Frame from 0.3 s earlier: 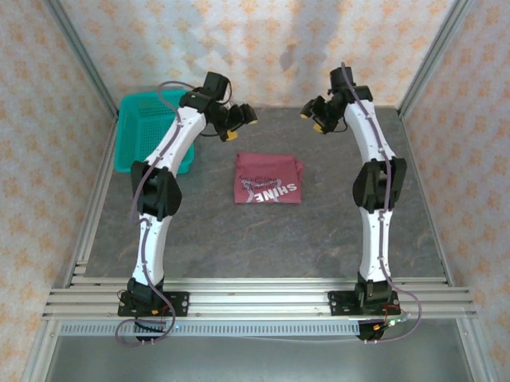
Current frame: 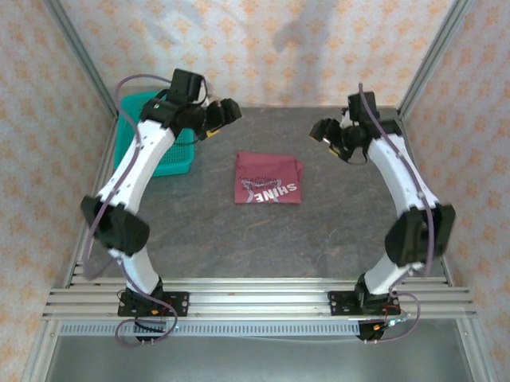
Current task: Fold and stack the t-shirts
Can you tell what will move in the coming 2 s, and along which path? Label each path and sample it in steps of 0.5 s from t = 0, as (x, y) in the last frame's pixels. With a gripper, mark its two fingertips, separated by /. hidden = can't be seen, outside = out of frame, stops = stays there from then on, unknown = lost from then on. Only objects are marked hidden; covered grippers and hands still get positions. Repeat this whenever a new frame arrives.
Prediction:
robot's left gripper: (218, 128)/(238, 116) (171, 180)/(200, 170) (132, 191)/(160, 179) (134, 193)/(163, 184) (148, 184)/(175, 179)
robot's right gripper: (313, 136)/(330, 149) (321, 187)/(343, 202) (359, 185)/(384, 200) (359, 178)/(385, 190) (355, 173)/(381, 184)

